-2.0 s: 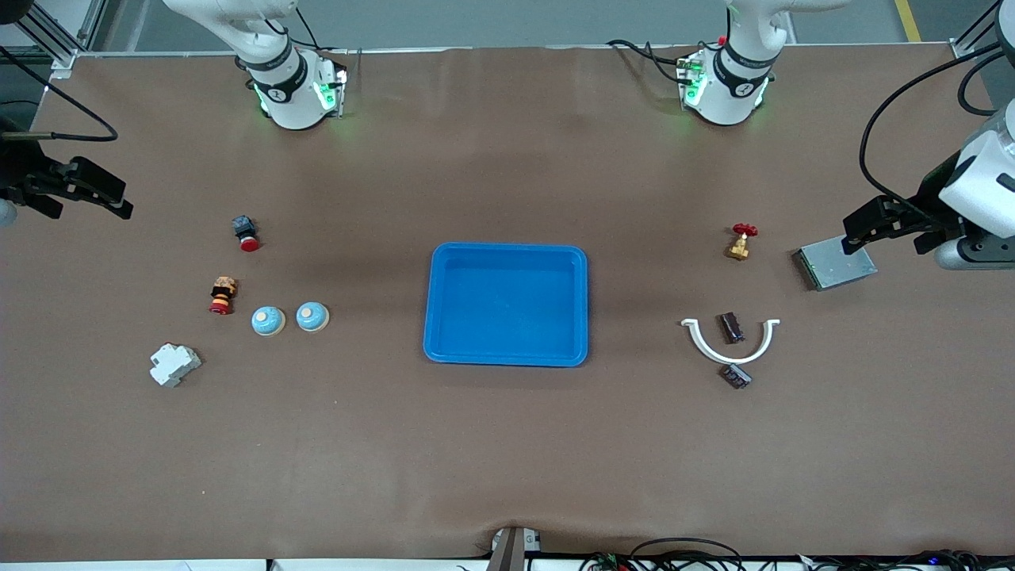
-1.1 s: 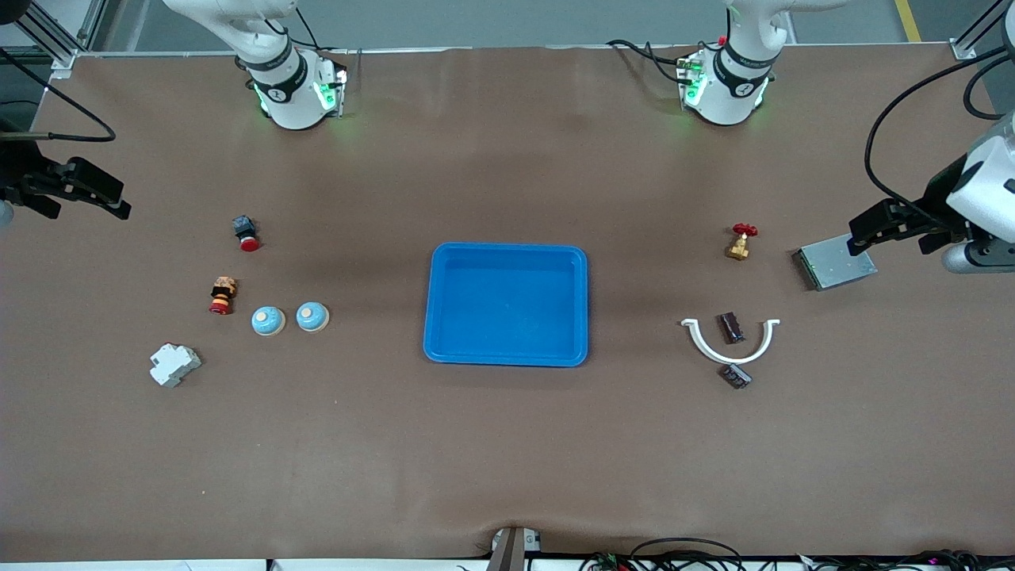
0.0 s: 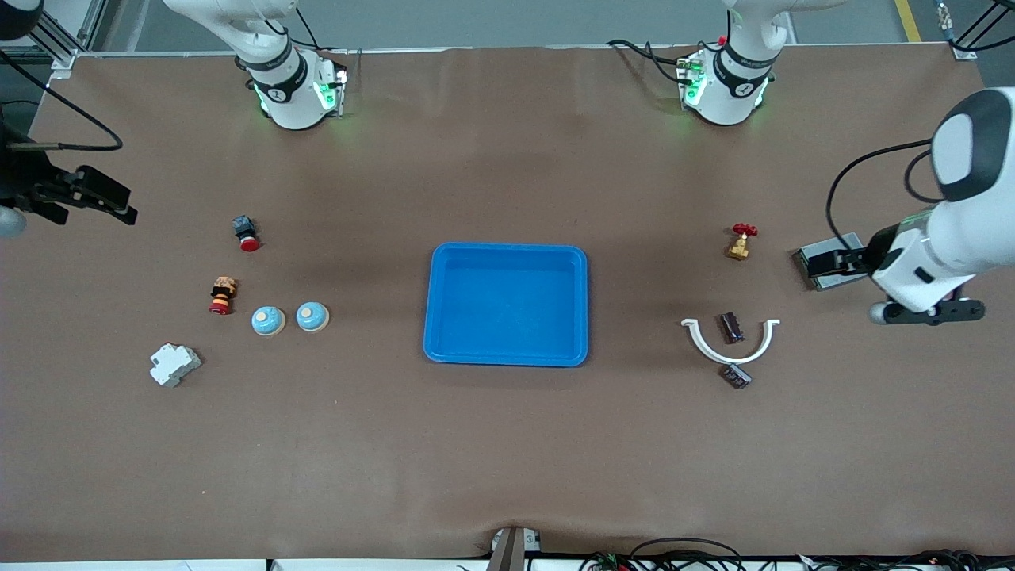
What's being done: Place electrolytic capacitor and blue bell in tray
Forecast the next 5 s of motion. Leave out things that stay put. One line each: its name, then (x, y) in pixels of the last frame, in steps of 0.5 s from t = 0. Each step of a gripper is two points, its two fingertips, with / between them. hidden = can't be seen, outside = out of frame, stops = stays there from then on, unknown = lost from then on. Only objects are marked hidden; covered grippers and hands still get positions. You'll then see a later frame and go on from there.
light blue bell: (268, 320) (268, 320) (268, 320) (268, 320) (268, 320) (266, 320) (263, 319) (258, 310) (299, 301) (370, 292) (442, 283)
black electrolytic capacitor: (731, 327) (731, 327) (731, 327) (731, 327) (731, 327) (731, 327) (731, 327) (728, 329) (707, 329) (674, 328) (642, 327)
robot's left gripper: (811, 273)/(865, 270) (752, 295)/(800, 291) (722, 314)/(765, 306) (721, 326)/(761, 316) (716, 325)/(755, 315) (713, 325)/(751, 315) (712, 329)/(750, 319) (720, 326)/(735, 322) (722, 328)/(734, 324) (724, 330)/(737, 324) (652, 322)/(664, 313)
robot's right gripper: (70, 219)/(133, 219) (138, 269)/(191, 269) (199, 305)/(244, 305) (224, 319)/(264, 321) (234, 324)/(273, 326) (239, 322)/(278, 324) (245, 322)/(277, 323) (245, 314)/(273, 314) (286, 291)/(316, 295) (380, 281)/(408, 289) (443, 275)/(469, 284)

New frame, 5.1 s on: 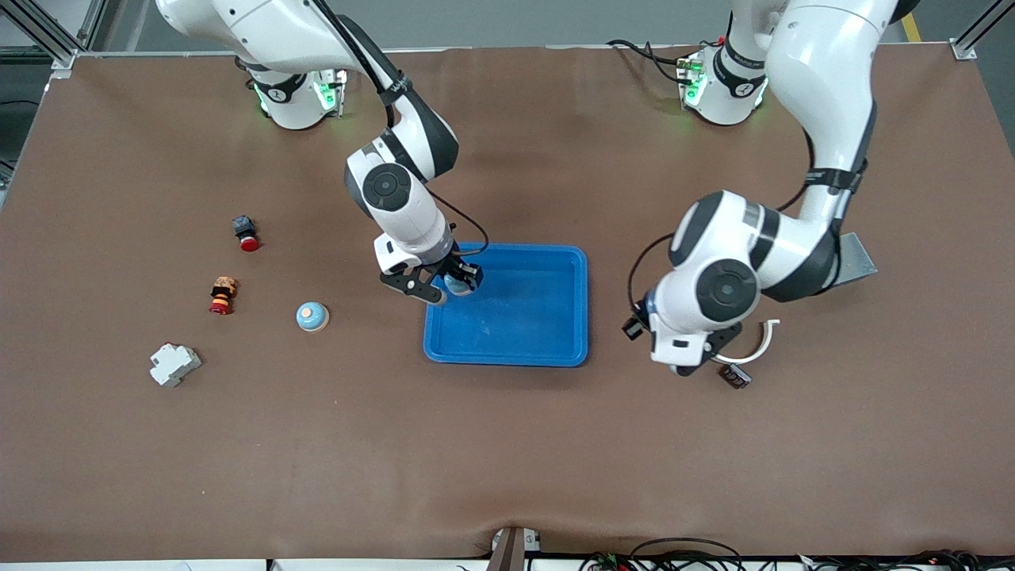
light blue bell: (312, 317) (312, 317) (312, 317) (312, 317) hidden hidden (312, 317) (312, 317) (313, 317) (318, 317) (379, 317)
black electrolytic capacitor: (634, 327) (567, 305) (539, 293) (538, 287) (543, 283) (546, 281) hidden (557, 281) stops
robot's left gripper: (635, 317)/(647, 308) (565, 298)/(576, 288) (542, 289)/(551, 279) (543, 281)/(552, 272) (548, 277)/(557, 268) (547, 278)/(560, 267) (536, 287)/(566, 259) (587, 287)/(630, 264) (687, 312)/(735, 297) (748, 348)/(790, 333) (747, 366)/(780, 342)
robot's right gripper: (447, 276)/(472, 285) (454, 282)/(478, 290) (456, 280)/(482, 290) (422, 288)/(461, 298) (334, 321)/(375, 320) (306, 326)/(345, 318) (285, 327)/(325, 318) (290, 323)/(328, 313) (293, 323)/(327, 313) (302, 322)/(328, 315) (369, 313)/(398, 311)

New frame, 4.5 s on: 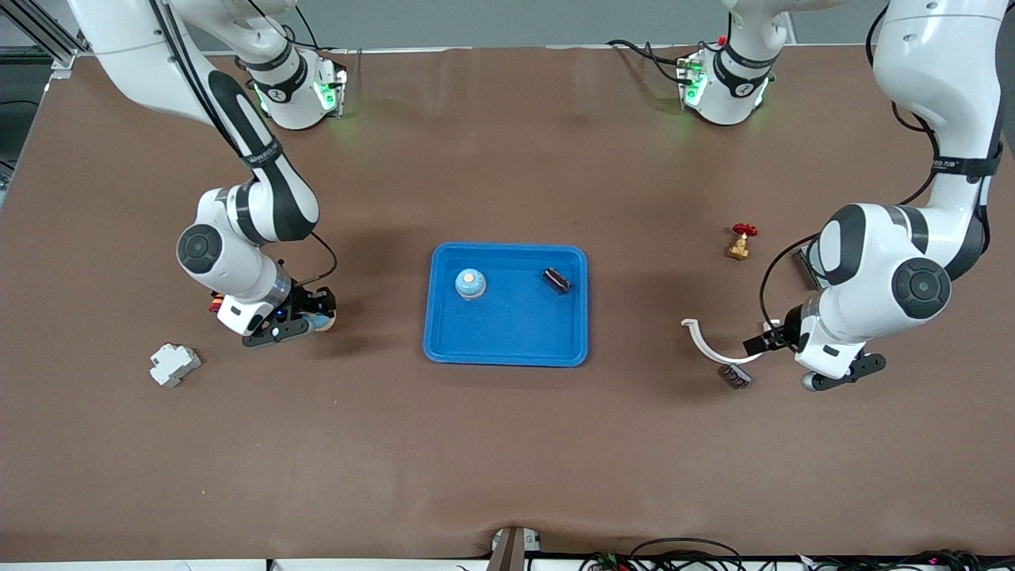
light blue bell: (319, 317) (385, 316) (450, 316) (457, 329) stops
black electrolytic capacitor: (736, 376) (736, 376) (736, 376) (736, 377) (733, 381) (732, 385) (727, 382) (711, 373) (601, 341) (561, 338) (552, 341)
robot's left gripper: (749, 349)/(790, 334) (746, 368)/(779, 343) (738, 391)/(767, 364) (722, 395)/(752, 370) (713, 393)/(744, 369) (722, 387)/(733, 377) (734, 393)/(745, 383) (704, 367)/(715, 354) (602, 333)/(612, 320) (559, 337)/(569, 326) (553, 337)/(562, 326)
robot's right gripper: (304, 321)/(330, 314) (378, 311)/(407, 310) (436, 314)/(464, 316) (448, 326)/(475, 329) (451, 328)/(477, 331) (446, 332)/(472, 334) (436, 330)/(476, 335) (416, 324)/(459, 331) (361, 319)/(406, 332) (309, 326)/(357, 336) (239, 336)/(290, 342)

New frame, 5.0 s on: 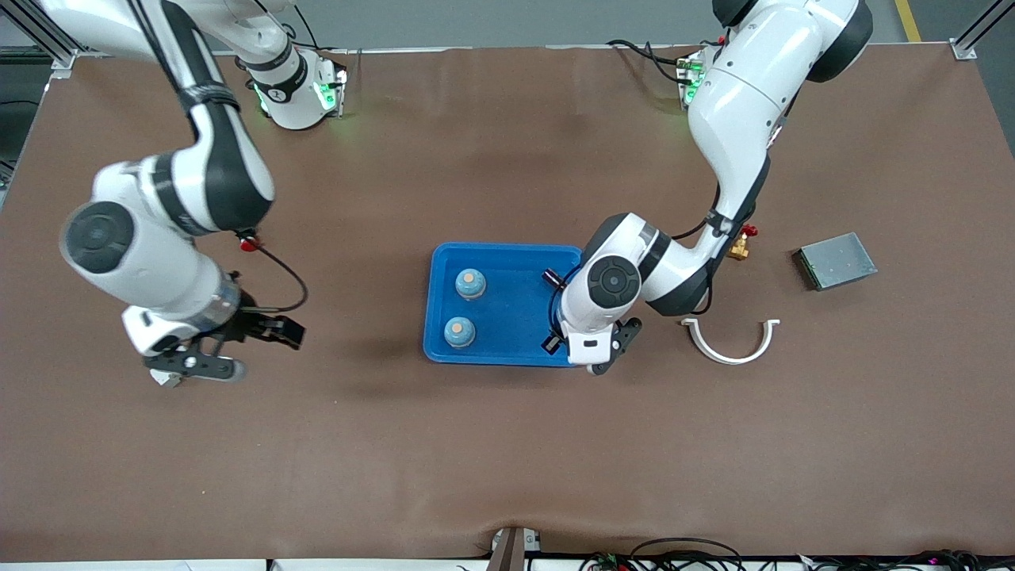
black electrolytic capacitor: (552, 341) (549, 338) (546, 335) (548, 330) (557, 322) (558, 319) (560, 316) (557, 319) stops
robot's left gripper: (553, 338)/(563, 327) (542, 328)/(552, 317) (545, 329)/(555, 318) (539, 335)/(560, 312) (553, 332)/(584, 300) (647, 302)/(691, 275) (772, 257)/(825, 246) (777, 233)/(831, 227) (807, 216)/(867, 214) (818, 227)/(879, 225) (823, 229)/(887, 228)
robot's right gripper: (245, 337)/(295, 343) (136, 315)/(192, 316) (156, 316)/(212, 315) (156, 317)/(212, 315) (140, 317)/(197, 316) (74, 312)/(135, 309) (70, 290)/(132, 286) (41, 217)/(108, 213) (71, 213)/(134, 207) (82, 221)/(144, 217) (81, 225)/(142, 222)

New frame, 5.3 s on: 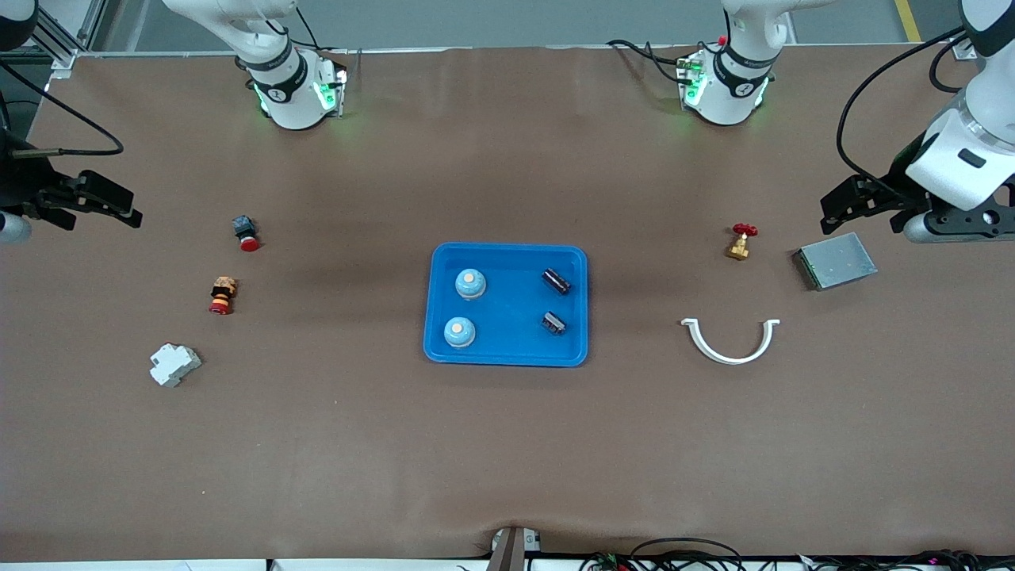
robot's left gripper: (825, 231)/(888, 229) (819, 232)/(882, 232) (828, 234)/(891, 232) (840, 240)/(902, 236) (843, 241)/(904, 237) (842, 242)/(904, 237) (843, 242)/(904, 237) (842, 242)/(904, 237) (842, 242)/(904, 237) (846, 241)/(909, 237) (842, 226)/(910, 226)

